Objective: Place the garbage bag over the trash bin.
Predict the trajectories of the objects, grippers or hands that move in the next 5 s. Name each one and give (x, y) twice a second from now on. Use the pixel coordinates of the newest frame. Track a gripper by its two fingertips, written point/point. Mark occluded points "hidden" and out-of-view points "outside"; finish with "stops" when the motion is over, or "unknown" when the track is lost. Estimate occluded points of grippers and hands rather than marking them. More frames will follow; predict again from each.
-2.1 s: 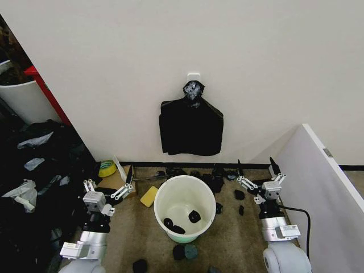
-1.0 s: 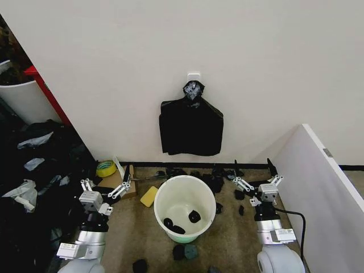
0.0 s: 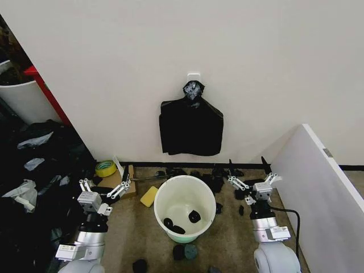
black garbage bag: (191, 124) (191, 124) (191, 124) (191, 124) (191, 124) (191, 124) (191, 124) (191, 124) (191, 124) (191, 126) (188, 135)
robot's left gripper: (97, 162)/(127, 165) (96, 162)/(126, 165) (97, 159)/(125, 161) (98, 163)/(127, 165) (91, 164)/(119, 164) (92, 164)/(121, 165) (94, 165)/(122, 165) (94, 165)/(122, 166) (95, 165)/(122, 166) (93, 164)/(121, 165) (92, 162)/(120, 163)
robot's right gripper: (260, 158)/(232, 161) (255, 156)/(228, 160) (261, 155)/(234, 160) (246, 144)/(225, 143) (213, 122)/(199, 120) (199, 107)/(184, 108) (199, 105)/(181, 109) (195, 102)/(185, 104) (192, 105)/(192, 105) (192, 119)/(192, 119) (187, 151)/(187, 151)

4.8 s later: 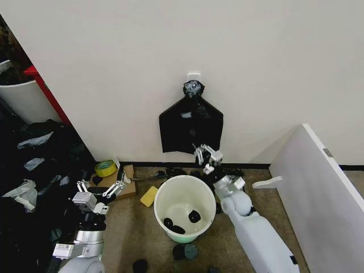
black garbage bag: (191, 127) (183, 146) (177, 149) (171, 151) (165, 154) (159, 157) (153, 160) (147, 163) (141, 166) (141, 164) (151, 150)
robot's left gripper: (93, 163)/(121, 164) (91, 161)/(120, 162) (91, 161)/(120, 161) (114, 156)/(138, 167) (135, 158)/(148, 180) (140, 168)/(147, 181) (135, 165)/(137, 166) (117, 145)/(117, 145) (109, 133)/(109, 133) (112, 125)/(112, 125) (113, 123)/(113, 123)
robot's right gripper: (191, 136)/(191, 136) (180, 172)/(180, 172) (180, 172)/(180, 172) (175, 176)/(175, 176) (159, 179)/(159, 179) (154, 183)/(154, 183) (154, 187)/(154, 187) (155, 198)/(155, 198) (161, 209)/(161, 209) (165, 203)/(165, 204) (189, 155)/(179, 161)

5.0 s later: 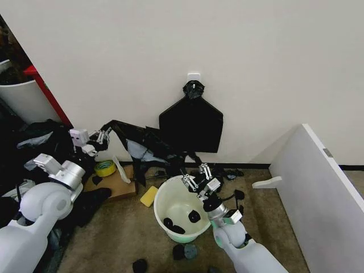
black garbage bag: (151, 150) (147, 141) (124, 143) (125, 144) (133, 146) (136, 148) (137, 148) (137, 149) (137, 149) (134, 149) (130, 148)
robot's left gripper: (113, 123)/(113, 123) (103, 109)/(104, 109) (109, 114)/(109, 114) (111, 114)/(111, 114) (119, 112)/(119, 112) (121, 110)/(121, 110) (120, 110)/(120, 110) (119, 110)/(119, 110) (120, 112)/(120, 112) (119, 115)/(119, 115) (120, 115)/(120, 115)
robot's right gripper: (189, 155)/(179, 161) (211, 150)/(189, 159) (198, 153)/(178, 170) (176, 156)/(161, 174) (170, 150)/(155, 166) (163, 155)/(148, 172) (159, 159)/(145, 175) (157, 164)/(144, 180) (160, 158)/(147, 168) (172, 151)/(163, 156) (158, 162)/(155, 164)

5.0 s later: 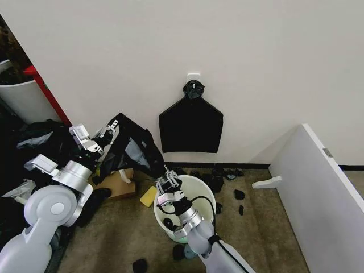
black garbage bag: (130, 148) (133, 148) (137, 148) (136, 148) (144, 148) (156, 143) (166, 144) (176, 144) (184, 144) (185, 146) (186, 147)
robot's left gripper: (120, 115)/(120, 115) (120, 114)/(120, 114) (120, 115)/(120, 115) (121, 114)/(121, 114) (120, 118)/(120, 118) (123, 126)/(126, 125) (131, 146)/(140, 143) (146, 182)/(160, 173) (151, 177)/(160, 171) (154, 171)/(157, 169) (151, 167)/(155, 165)
robot's right gripper: (158, 162)/(155, 164) (158, 164)/(145, 174) (153, 160)/(145, 167) (159, 160)/(158, 161) (164, 153)/(164, 153) (180, 125)/(180, 125) (188, 114)/(188, 114) (191, 115)/(190, 115) (189, 117)/(189, 117) (187, 118)/(187, 118) (187, 119)/(187, 119)

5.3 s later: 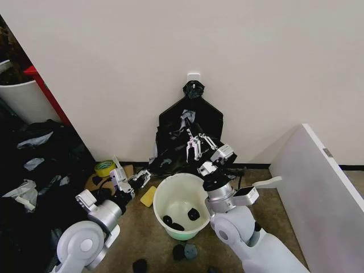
black garbage bag: (186, 147) (185, 146) (179, 144) (177, 148) (181, 157) (184, 166) (186, 179) (187, 192) (188, 206) (189, 213) (189, 218)
robot's left gripper: (148, 167)/(155, 163) (149, 168)/(154, 165) (153, 163)/(153, 163) (143, 141)/(143, 141) (153, 149)/(153, 149) (164, 160)/(164, 160) (173, 177)/(173, 177) (165, 192)/(165, 192) (164, 204)/(164, 204) (164, 210)/(164, 210) (158, 212)/(158, 212)
robot's right gripper: (187, 119)/(187, 119) (187, 118)/(187, 118) (189, 121)/(189, 121) (205, 122)/(205, 122) (213, 132)/(213, 132) (211, 145)/(211, 145) (213, 147)/(213, 147) (215, 179)/(215, 179) (217, 206)/(217, 206) (219, 211)/(219, 211) (221, 220)/(221, 220)

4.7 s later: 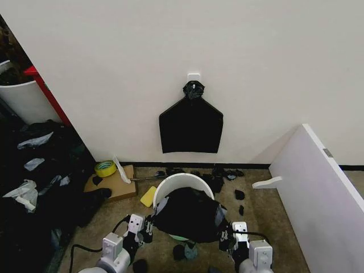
black garbage bag: (189, 216) (189, 220) (189, 223) (189, 224) (189, 222) (184, 225) (181, 226) (182, 226) (185, 226) (180, 229) (180, 229)
robot's left gripper: (164, 211)/(164, 211) (152, 217)/(152, 217) (154, 226)/(154, 226) (157, 229)/(157, 229) (158, 230)/(158, 231) (155, 226)/(158, 227) (148, 225)/(163, 229) (134, 214)/(156, 219) (126, 207)/(150, 212) (125, 192)/(149, 196) (127, 211)/(151, 214)
robot's right gripper: (219, 213)/(219, 213) (221, 229)/(221, 229) (223, 231)/(223, 231) (220, 226)/(220, 226) (221, 219)/(221, 219) (220, 214)/(218, 217) (220, 211)/(208, 223) (223, 206)/(208, 225) (226, 209)/(213, 231) (223, 221)/(219, 251) (225, 215)/(226, 249)

